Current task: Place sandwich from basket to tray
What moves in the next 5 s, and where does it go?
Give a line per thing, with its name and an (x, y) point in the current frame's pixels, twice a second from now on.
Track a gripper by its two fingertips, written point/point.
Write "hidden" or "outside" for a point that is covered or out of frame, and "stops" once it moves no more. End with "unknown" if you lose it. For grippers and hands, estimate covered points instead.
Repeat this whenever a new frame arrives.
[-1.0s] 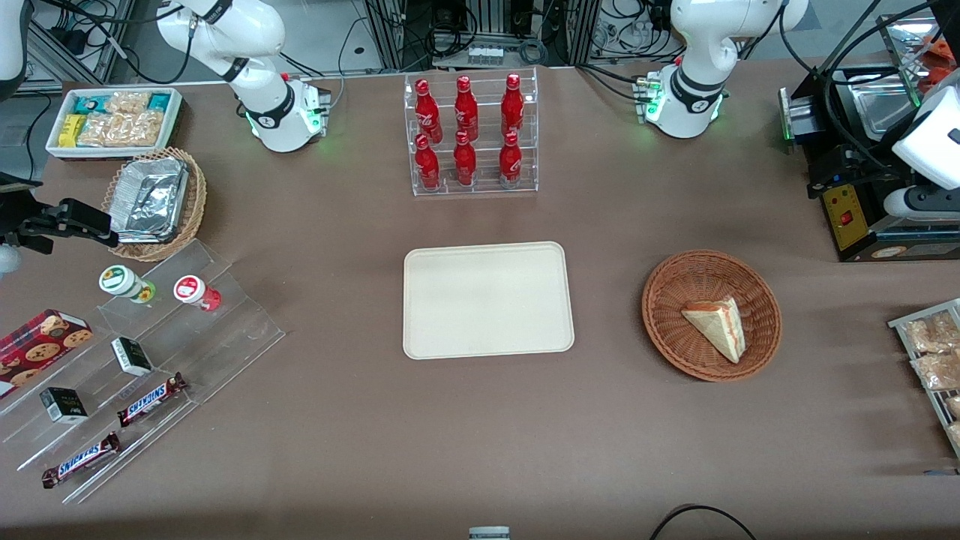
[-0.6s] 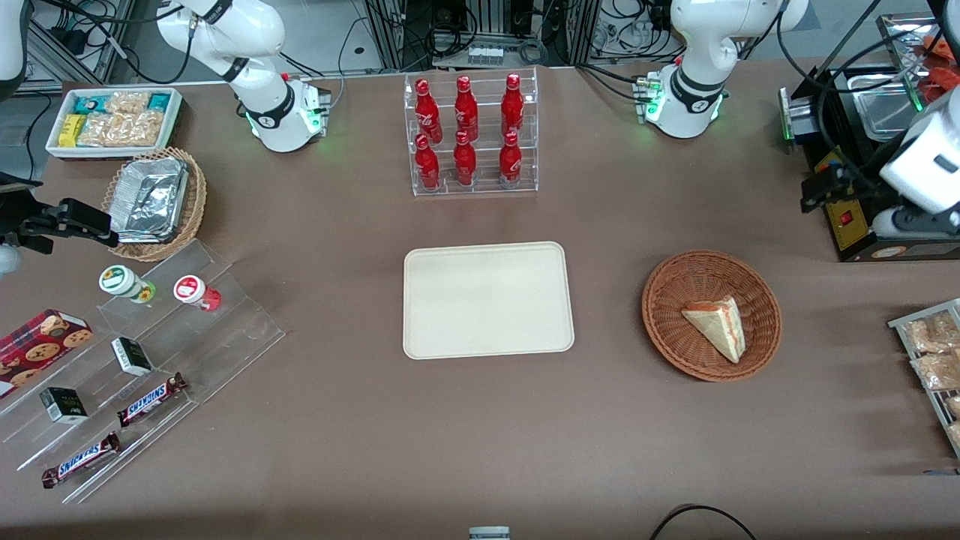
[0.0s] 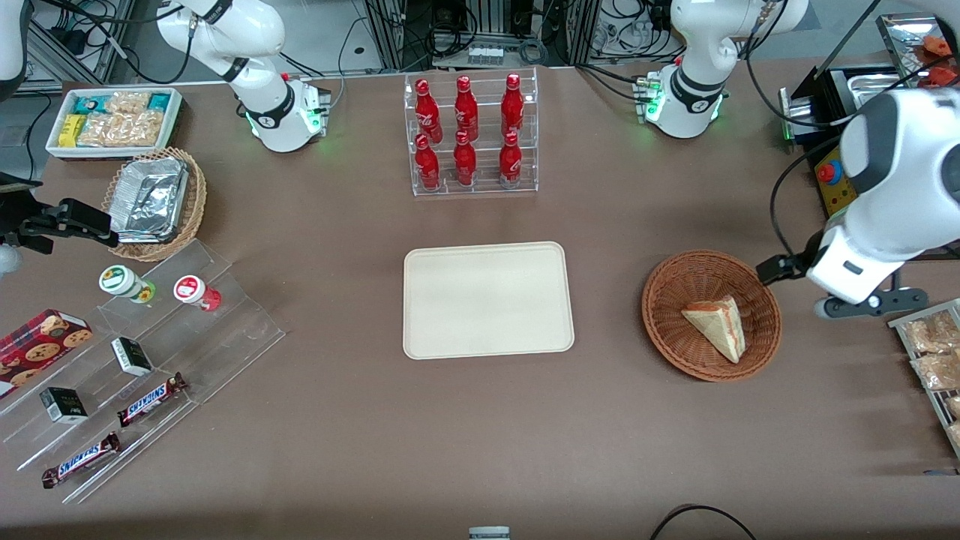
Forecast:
triangular sandwich: (718, 326) (718, 326) (718, 326) (718, 326) (720, 324) (726, 317) (689, 298) (600, 290) (527, 293) (490, 292) (484, 290)
gripper: (766, 281)/(820, 273) (741, 311)/(781, 292) (722, 322)/(756, 301) (710, 323)/(743, 303) (712, 323)/(733, 310) (723, 315)/(731, 310) (702, 278)/(709, 276) (585, 262)/(592, 261) (518, 270)/(524, 270) (480, 271)/(486, 271) (479, 272)/(484, 272)

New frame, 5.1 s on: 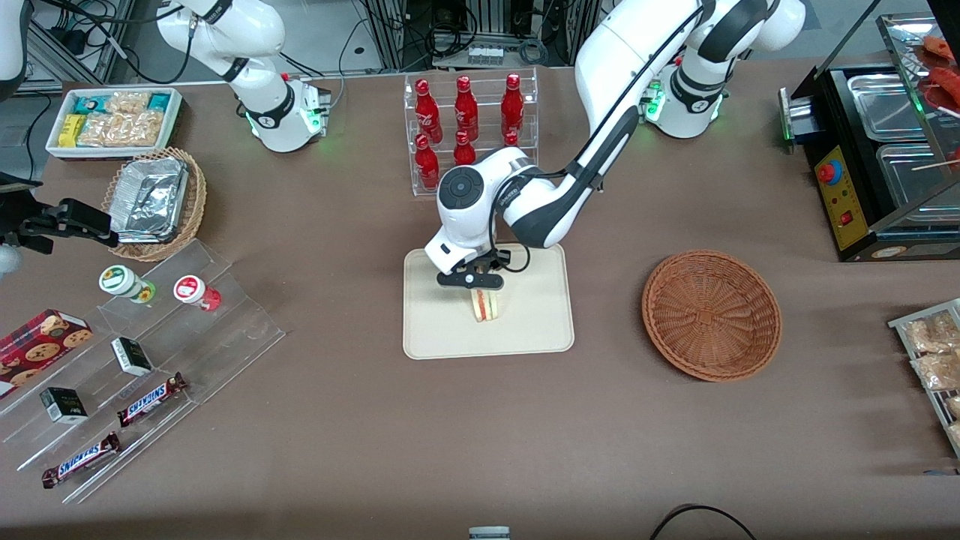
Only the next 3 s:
gripper: (477, 272)/(486, 272) (475, 269)/(515, 267) (548, 270)/(598, 256) (619, 261)/(673, 243) (707, 247)/(766, 233) (758, 229)/(819, 218) (770, 219)/(832, 209)

